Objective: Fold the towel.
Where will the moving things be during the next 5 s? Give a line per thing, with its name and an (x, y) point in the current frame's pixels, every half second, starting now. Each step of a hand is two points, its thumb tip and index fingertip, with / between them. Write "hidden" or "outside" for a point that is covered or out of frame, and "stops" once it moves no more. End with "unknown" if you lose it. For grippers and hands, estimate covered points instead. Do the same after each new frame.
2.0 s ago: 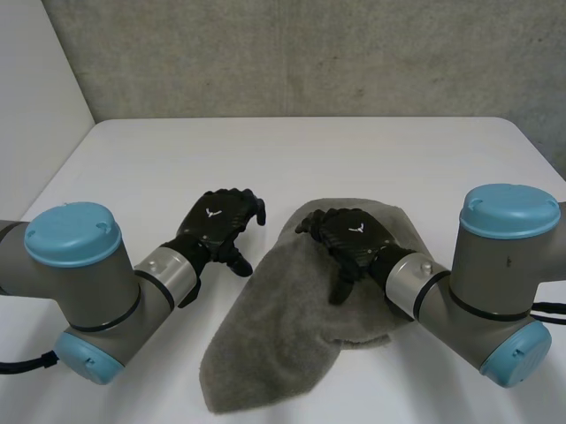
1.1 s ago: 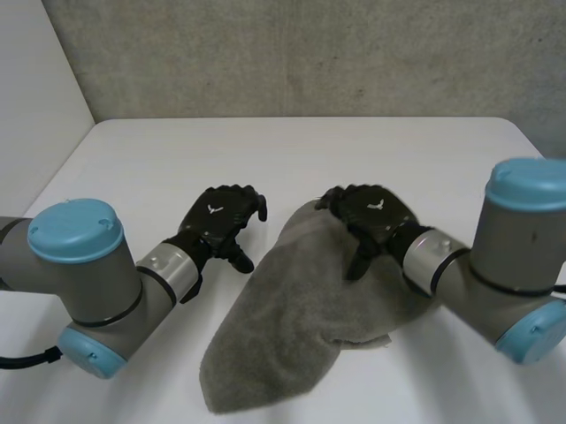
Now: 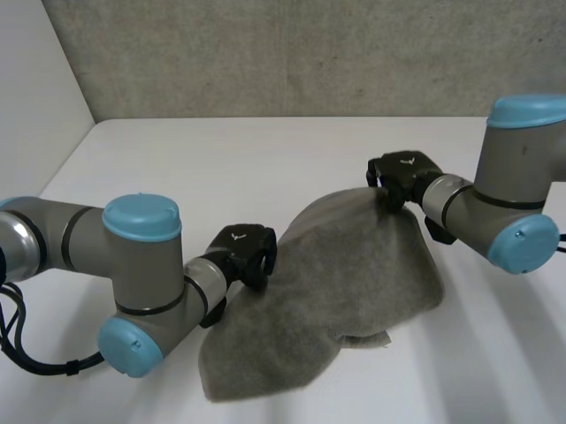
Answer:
gray towel: (320, 292) (325, 174) (244, 243) (311, 262) (341, 276) (341, 276) (341, 276) (340, 274) (336, 276) (297, 238) (292, 239)
left robot hand: (262, 284)/(269, 272) (242, 212)/(253, 198) (183, 238)/(192, 226) (315, 285)/(328, 268) (334, 291)/(351, 233) (250, 249)/(263, 191) (233, 279)/(249, 244) (259, 286)/(271, 269) (245, 257)/(256, 240) (201, 241)/(211, 222) (187, 266)/(195, 247)
right robot hand: (388, 207)/(372, 185) (387, 69)/(365, 38) (280, 216)/(254, 191) (388, 221)/(369, 197) (422, 231)/(391, 162) (369, 246)/(333, 182) (276, 305)/(257, 278) (301, 269)/(283, 240) (370, 269)/(349, 246) (386, 220)/(365, 198) (414, 208)/(394, 186)

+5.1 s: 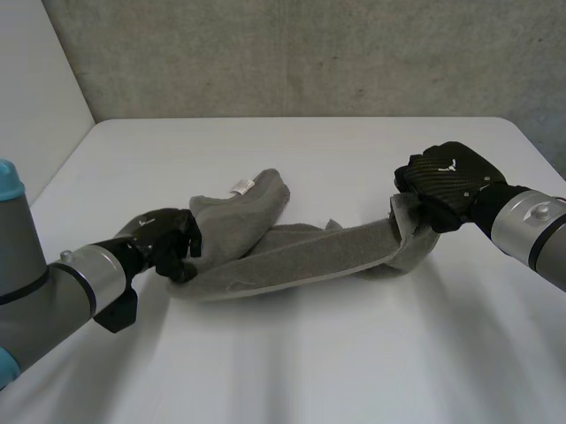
gray towel: (294, 244) (303, 224) (310, 139) (296, 134) (286, 212) (305, 225) (320, 237) (324, 254) stops
left robot hand: (188, 275)/(195, 256) (155, 171)/(162, 153) outside (157, 202)/(164, 187) (171, 233)/(177, 217) (211, 260)/(219, 242) (209, 269)/(223, 245) (162, 280)/(188, 248) (161, 278)/(191, 235) (163, 283)/(196, 240) (165, 287)/(197, 247)
right robot hand: (419, 210)/(400, 188) (439, 161)/(421, 134) outside (390, 200)/(373, 178) (417, 212)/(400, 189) (463, 229)/(448, 204) (489, 245)/(466, 200) (501, 265)/(462, 184) (504, 300)/(452, 222) (506, 309)/(452, 231) (508, 309)/(455, 231)

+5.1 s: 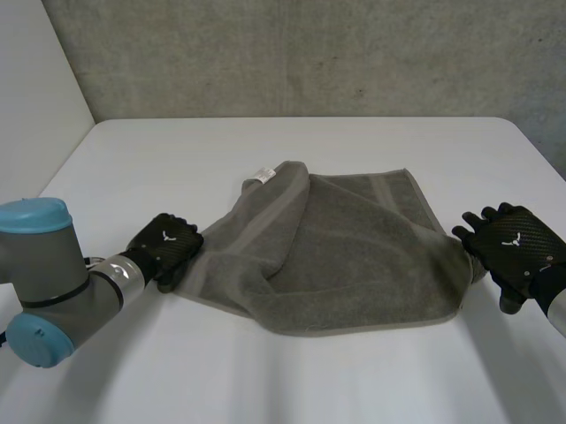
gray towel: (324, 254) (324, 254) (325, 256) (324, 255) (323, 254) (316, 250) (310, 247) (287, 49) (270, 188) (292, 215) (314, 241)
left robot hand: (165, 288)/(197, 248) (169, 288)/(195, 260) (176, 292)/(195, 273) (171, 280)/(186, 263) (165, 269)/(177, 254) (140, 248)/(151, 235) (103, 217)/(113, 207) outside (118, 165)/(124, 152) (121, 191)/(129, 178) (125, 216)/(134, 203)
right robot hand: (508, 309)/(455, 231) (508, 309)/(455, 231) (508, 312)/(455, 233) (489, 295)/(454, 246) (470, 277)/(453, 260) (490, 229)/(473, 214) (501, 201)/(482, 192) outside (422, 194)/(404, 181) (458, 199)/(440, 186) (495, 204)/(476, 190)

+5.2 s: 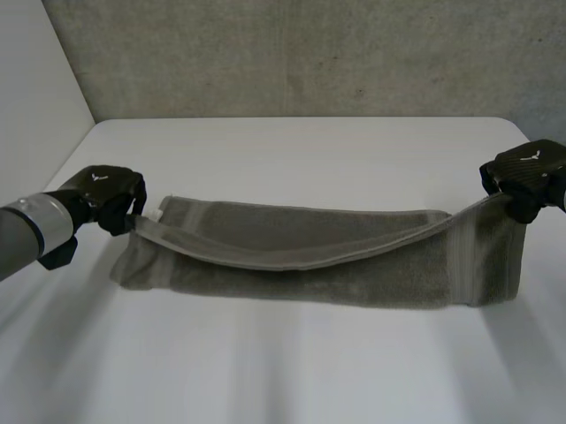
gray towel: (323, 252) (301, 31) (277, 188) (316, 206) (323, 241) (321, 231) (318, 230) (318, 231) (317, 230) (352, 233) (381, 239)
left robot hand: (126, 226)/(136, 214) outside (127, 176)/(135, 163) (88, 214)/(96, 203) (129, 209)/(139, 197) (157, 191)/(165, 179) (159, 196)/(171, 145) (141, 201)/(155, 142) (138, 212)/(152, 153) (135, 218)/(148, 158) (133, 221)/(146, 160)
right robot hand: (509, 206)/(491, 192) outside (438, 197)/(422, 185) (541, 183)/(522, 162) (507, 210)/(488, 191) (481, 202)/(463, 178) (473, 210)/(455, 154) (494, 247)/(463, 183) (486, 258)/(461, 214) (480, 264)/(460, 232) outside

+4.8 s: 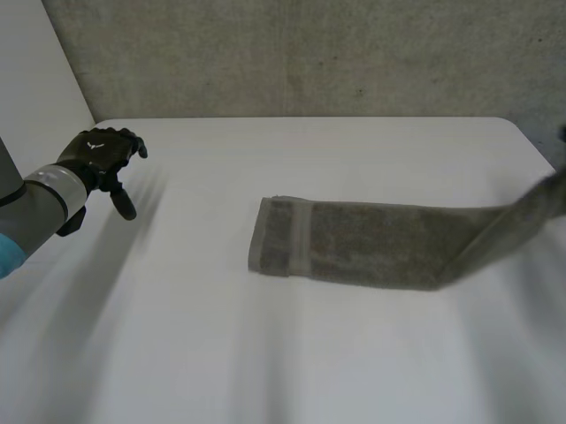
gray towel: (405, 238) (345, 240) (345, 240) (346, 240) (351, 237) (355, 238) (355, 238) (355, 238) (356, 238) (348, 237) (307, 244)
left robot hand: (131, 217)/(144, 156) (135, 226)/(149, 166) (151, 231)/(168, 169) (209, 230)/(232, 167) (217, 225)/(239, 160) (205, 200)/(223, 130) (212, 210)/(230, 141) (215, 222)/(234, 154) (215, 223)/(234, 155) (212, 214)/(231, 143) (208, 195)/(226, 120)
right robot hand: outside (276, 254)/(258, 224) (389, 232)/(363, 175) (434, 276)/(416, 241) (376, 244)/(357, 214) (311, 231)/(282, 182) (397, 249)/(374, 183) (448, 281)/(434, 226) (443, 264)/(429, 225) (399, 222)/(382, 190) (297, 251)/(263, 204)

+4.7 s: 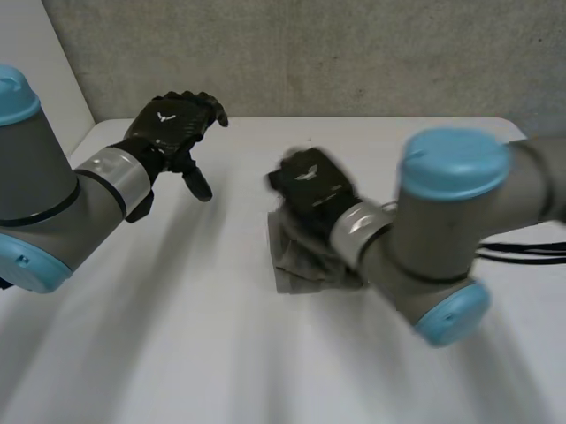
gray towel: (325, 238) (294, 247) (294, 247) (294, 247) (315, 249) (348, 253) (377, 255) (394, 255) (402, 255) stops
left robot hand: (207, 198)/(225, 125) (209, 193)/(227, 117) (241, 227)/(253, 159) (213, 225)/(222, 158) (204, 227)/(211, 160) (206, 231)/(214, 164) (209, 235)/(217, 169) (273, 272)/(309, 209) (320, 274)/(368, 231) (344, 288)/(384, 251) (325, 291)/(364, 252)
right robot hand: (293, 217)/(271, 184) (301, 274)/(257, 217) (336, 261)/(304, 191) (286, 281)/(258, 232) (310, 287)/(285, 244) (382, 284)/(360, 236) (447, 284)/(429, 232) (481, 289)/(469, 227) (493, 296)/(479, 231) (493, 296)/(478, 233) (489, 303)/(476, 237)

